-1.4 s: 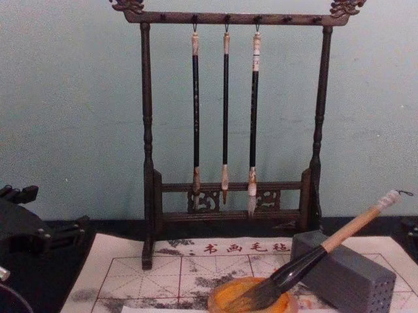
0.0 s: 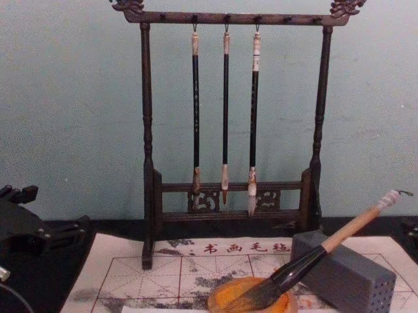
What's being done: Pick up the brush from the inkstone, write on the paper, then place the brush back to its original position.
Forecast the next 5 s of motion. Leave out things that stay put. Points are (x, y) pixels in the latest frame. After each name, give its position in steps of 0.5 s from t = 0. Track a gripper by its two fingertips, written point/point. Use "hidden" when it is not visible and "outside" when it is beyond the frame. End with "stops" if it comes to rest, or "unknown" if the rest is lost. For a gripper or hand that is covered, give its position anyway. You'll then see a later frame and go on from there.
robot's right gripper: (406, 222)/outside (410, 218)/outside (404, 215)/outside (395, 203)/outside (379, 197)/(404, 230) (365, 193)/(388, 227) (363, 199)/(385, 234) (362, 199)/(384, 235) (359, 196)/(380, 232) stops

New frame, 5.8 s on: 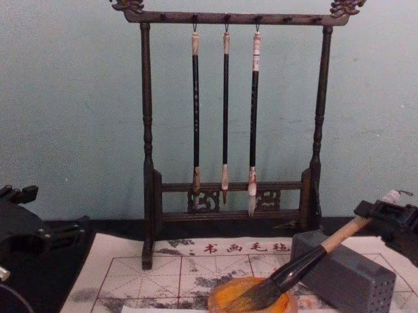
large calligraphy brush with wooden handle: (312, 253) (312, 252) (312, 252) (314, 248) (315, 240) (317, 235) (319, 235) (315, 240) (301, 252) (287, 264) (273, 276)
robot's right gripper: (363, 206)/(373, 224) (368, 212)/(371, 219) (368, 212)/(371, 219) (370, 206)/(374, 213) (374, 198)/(377, 205) (375, 187)/(378, 195) (379, 185)/(381, 192) (373, 187)/(376, 194) (352, 192)/(355, 198) (329, 207)/(332, 213) (317, 214)/(321, 219)

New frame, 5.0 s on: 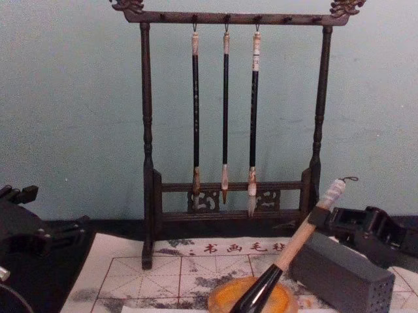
large calligraphy brush with wooden handle: (273, 276) (268, 278) (271, 275) (280, 271) (287, 266) (294, 262) (298, 251) (298, 244) (300, 237) (303, 231) (307, 232)
robot's right gripper: (317, 214)/(321, 219) (311, 215)/(315, 220) (315, 212)/(319, 217) (323, 210)/(327, 216) (331, 206)/(335, 212) (337, 204)/(341, 209) (344, 193)/(348, 198) (345, 187)/(349, 193) (348, 185)/(352, 191) (356, 180)/(360, 186) (359, 182)/(363, 189)

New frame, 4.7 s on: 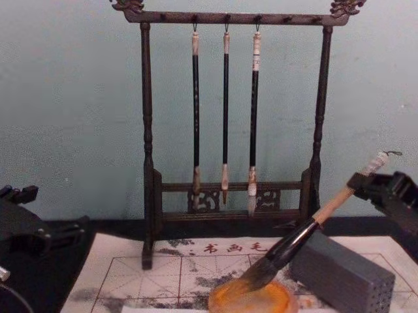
large calligraphy brush with wooden handle: (305, 229) (309, 233) (312, 237) (314, 240) (315, 242) (314, 244) (314, 245) stops
robot's right gripper: (357, 180)/(362, 186) (360, 185)/(364, 191) (364, 188)/(368, 195) (366, 194)/(370, 200) (368, 198)/(373, 204) (367, 201)/(372, 207) (367, 202)/(371, 209) (366, 202)/(371, 209) (366, 202)/(371, 208) (359, 195)/(373, 214) (355, 188)/(380, 221)

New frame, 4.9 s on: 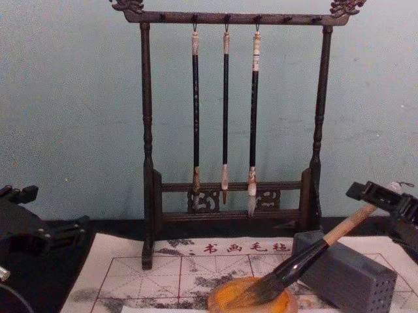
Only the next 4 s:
robot's right gripper: (355, 189)/(379, 220) (355, 188)/(380, 221) (375, 185)/(400, 216) (408, 216)/outside (405, 242)/outside stops

